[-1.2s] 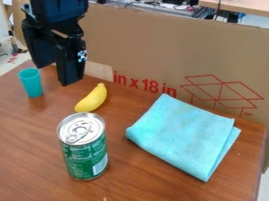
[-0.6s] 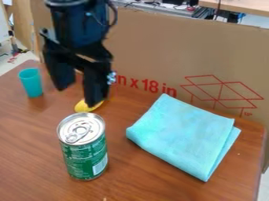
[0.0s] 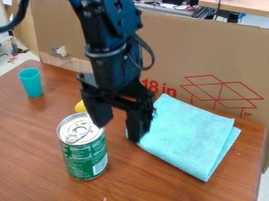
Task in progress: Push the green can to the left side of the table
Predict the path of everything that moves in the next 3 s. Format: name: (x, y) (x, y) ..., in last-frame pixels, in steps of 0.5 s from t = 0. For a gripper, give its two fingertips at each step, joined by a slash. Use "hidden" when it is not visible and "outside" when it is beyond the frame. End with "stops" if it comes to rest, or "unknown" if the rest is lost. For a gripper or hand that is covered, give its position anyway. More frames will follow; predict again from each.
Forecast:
green can: (83, 146) (83, 146) (79, 144) (47, 136) (19, 130) (7, 128) (6, 128)
black robot gripper: (102, 126)/(134, 141) (108, 138)/(139, 150) (103, 145)/(132, 155) (69, 142)/(96, 151) (41, 136)/(68, 144) (14, 125)/(44, 133) (23, 106)/(51, 120)

